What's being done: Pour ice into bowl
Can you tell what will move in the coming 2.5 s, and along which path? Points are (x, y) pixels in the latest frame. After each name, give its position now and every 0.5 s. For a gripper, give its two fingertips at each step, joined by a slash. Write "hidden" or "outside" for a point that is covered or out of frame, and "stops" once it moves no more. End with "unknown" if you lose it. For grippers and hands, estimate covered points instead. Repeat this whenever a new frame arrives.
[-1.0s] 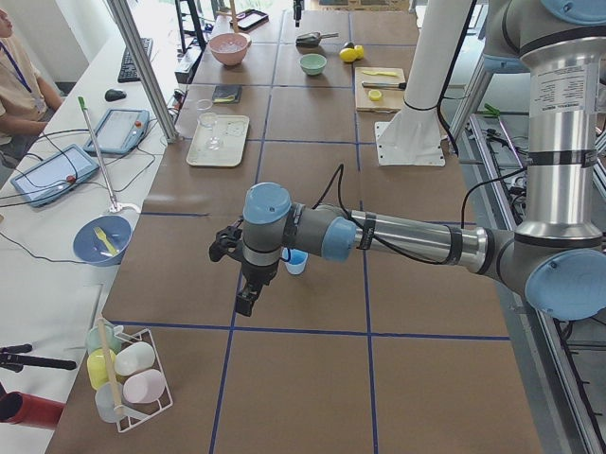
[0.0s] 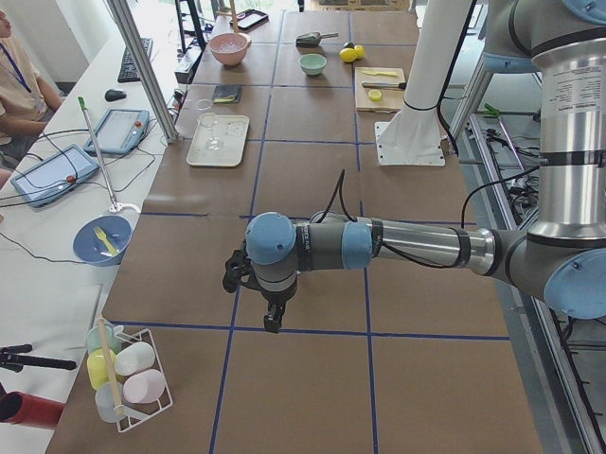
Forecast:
robot's left gripper: (277, 324)/(287, 289) (278, 321)/(288, 287) (274, 320)/(284, 287) (273, 324)/(284, 291) (264, 318)/(276, 286) (265, 322)/(277, 290)

